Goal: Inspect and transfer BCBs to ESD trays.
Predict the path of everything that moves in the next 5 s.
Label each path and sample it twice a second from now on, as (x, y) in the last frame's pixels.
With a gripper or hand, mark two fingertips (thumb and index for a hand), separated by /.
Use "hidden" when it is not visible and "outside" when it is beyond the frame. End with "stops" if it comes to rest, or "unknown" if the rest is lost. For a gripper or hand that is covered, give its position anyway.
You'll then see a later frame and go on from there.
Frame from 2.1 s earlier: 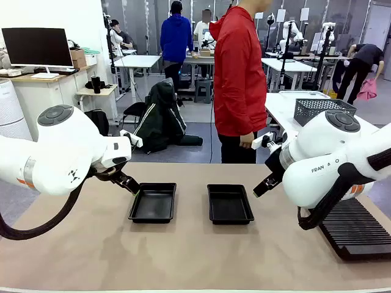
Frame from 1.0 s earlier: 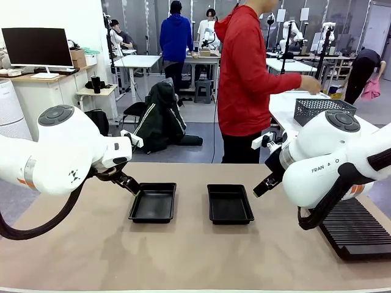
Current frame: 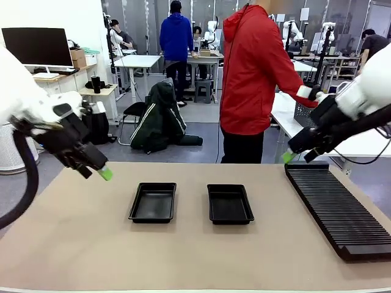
green circuit board: hidden (330, 109) (323, 82) (308, 81) (310, 78) (312, 73) stops
hand on the left: (324, 115)/(327, 119) (333, 106)/(336, 108) (328, 77)/(327, 83) (310, 78)/(310, 83) (309, 76)/(310, 82) (303, 84)/(303, 89) (300, 86)/(300, 91) (305, 77)/(304, 82) (308, 77)/(307, 81) (313, 76)/(312, 80) (315, 77)/(314, 80)
hand on the right: outside outside outside (304, 74)/(309, 71) outside (305, 75)/(320, 64) (304, 77)/(320, 66) (305, 75)/(320, 65) (306, 75)/(314, 73) (306, 74)/(311, 74) (305, 74)/(310, 74)
robot's left gripper: (107, 180)/(88, 178) (73, 162)/(55, 166) (54, 136)/(38, 143) (48, 133)/(34, 139) (45, 132)/(31, 139) (31, 115)/(11, 125) (34, 109)/(8, 120) (35, 104)/(3, 115) (29, 103)/outside (28, 92)/outside (37, 82)/outside
robot's right gripper: (307, 161)/(287, 160) (354, 154)/(334, 142) outside/(373, 111) outside outside stops

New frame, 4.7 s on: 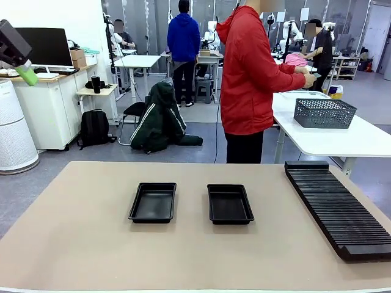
green circuit board: (313, 76) (313, 76) (314, 77) (314, 77) (314, 77) (317, 79) (317, 78) (320, 70) (309, 70) (290, 83) (298, 90)
hand on the left: (314, 76)/(314, 80) (315, 77)/(315, 81) (317, 76)/(316, 81) (319, 76)/(318, 81) (321, 75)/(320, 82) (319, 80)/(316, 84) (318, 80)/(316, 84) (319, 68)/(321, 77) (310, 70)/(312, 78) (292, 81)/(293, 92) (258, 110)/(258, 119)
hand on the right: (305, 74)/(310, 74) (305, 74)/(310, 74) outside outside outside (288, 79)/(292, 79) (287, 78)/(292, 79) (288, 74)/(293, 73) (293, 69)/(299, 68) (288, 77)/(294, 79) (299, 83)/(303, 86)
robot's left gripper: (31, 87)/outside (38, 82)/outside (38, 82)/outside (38, 82)/outside (39, 82)/outside (43, 78)/(3, 81) (42, 76)/(3, 80) (41, 75)/(3, 81) (42, 73)/(10, 84) stops

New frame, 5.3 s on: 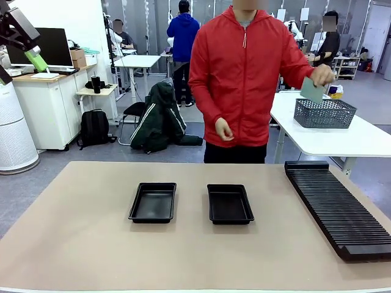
green circuit board: (312, 90) (326, 157) (330, 176) (330, 184) (331, 189) stops
hand on the left: (232, 135)/(231, 139) (225, 140)/(227, 143) (220, 143)/(222, 147) (215, 146)/(215, 150) (207, 150)/(206, 154) (212, 152)/(210, 155) (243, 144)/(240, 149) (279, 129)/(277, 134) (321, 101)/(323, 106) (324, 112)/(328, 115) (329, 110)/(332, 112)
hand on the right: (315, 82)/(320, 85) (333, 148)/(330, 150) (332, 156)/(335, 161) (326, 151)/(339, 157) (303, 146)/(315, 152) (272, 143)/(276, 146) outside outside outside outside outside
robot's left gripper: (42, 73)/(9, 84) (42, 73)/(9, 84) (42, 73)/(9, 84) (40, 66)/(8, 79) (42, 61)/(12, 74) stops
robot's right gripper: outside outside outside outside outside outside outside outside outside (383, 137)/outside (362, 142)/(377, 162)

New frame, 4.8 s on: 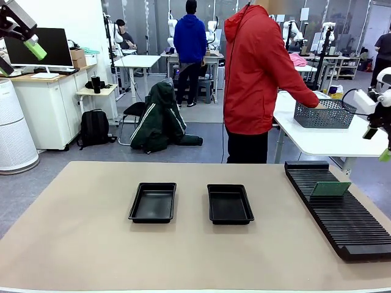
green circuit board: hidden (329, 109) (318, 85) (313, 81) (312, 79) (313, 75) (313, 75) stops
hand on the left: (324, 113)/(328, 117) (336, 104)/(339, 106) (323, 80)/(324, 85) (317, 76)/(318, 82) (318, 77)/(318, 83) (316, 78)/(315, 84) (307, 78)/(307, 83) (306, 77)/(306, 81) (311, 75)/(311, 80) (317, 74)/(315, 78) (317, 74)/(316, 78)
robot's right gripper: (369, 139)/(383, 160) (355, 148)/(369, 168) (345, 162)/(357, 183) (338, 171)/(349, 191) (332, 174)/(343, 193) (331, 174)/(342, 193) (331, 173)/(342, 192) (332, 175)/(343, 193) (332, 176)/(341, 192) (332, 179)/(340, 192) (332, 181)/(339, 191)

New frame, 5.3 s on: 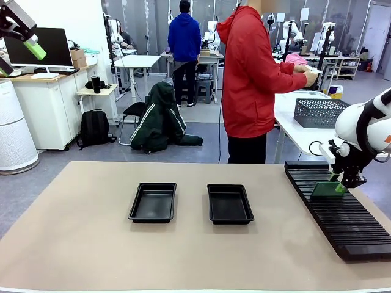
green circuit board: (331, 189) (331, 189) (331, 189) (331, 189) (331, 189) (330, 188) (331, 186) (334, 182) (338, 178) stops
green circuit board: (314, 72) (314, 73) (314, 75) (315, 79) (319, 76) (322, 72) (320, 73) (323, 72) (325, 71) (323, 72) (318, 75)
hand on the left: (317, 74)/(315, 79) (317, 75)/(315, 79) (316, 76)/(315, 81) (317, 80)/(318, 85) (319, 75)/(320, 82) (323, 70)/(323, 79) (326, 72)/(324, 79) (327, 72)/(324, 79) (328, 72)/(325, 79) (325, 71)/(323, 79) (320, 71)/(320, 79)
robot's right gripper: (333, 182)/(338, 190) (334, 184)/(337, 189) (335, 185)/(336, 186) (336, 185)/(336, 186) (336, 185)/(336, 186) (336, 185)/(336, 186) (335, 183)/(335, 183) (338, 179)/(339, 179) (343, 173)/(343, 173) stops

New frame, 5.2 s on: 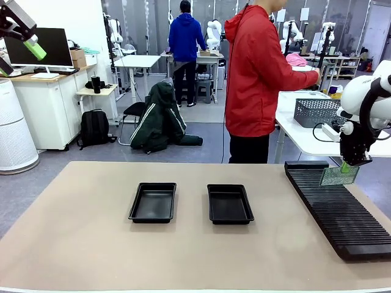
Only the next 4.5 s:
green circuit board: (340, 176) (345, 169) (350, 159) (351, 157) (356, 153) (366, 160) (380, 165) (389, 163) (390, 160) hidden
green circuit board: (316, 76) (307, 79) (308, 77) (289, 85) (290, 90) (306, 103) (330, 147) (336, 183) (337, 192) (338, 194)
hand on the left: (318, 71)/(319, 79) (312, 77)/(311, 83) (315, 75)/(316, 80) (278, 112)/(276, 118) (240, 134)/(237, 139) (211, 144)/(209, 147) (205, 148)/(203, 152) stops
hand on the right: outside (298, 67)/(304, 66) (297, 69)/(303, 68) (288, 80)/(293, 82) (294, 86)/(298, 88) (309, 97)/(313, 99) (339, 137)/(336, 139) (345, 174)/(341, 176) (344, 183)/(343, 186) (341, 181)/(348, 186)
robot's right gripper: (344, 171)/(345, 172) (349, 165)/(350, 166) (355, 154)/(356, 154) (356, 152)/(356, 152) (362, 148)/(362, 149) (371, 154)/(372, 155) outside outside outside outside

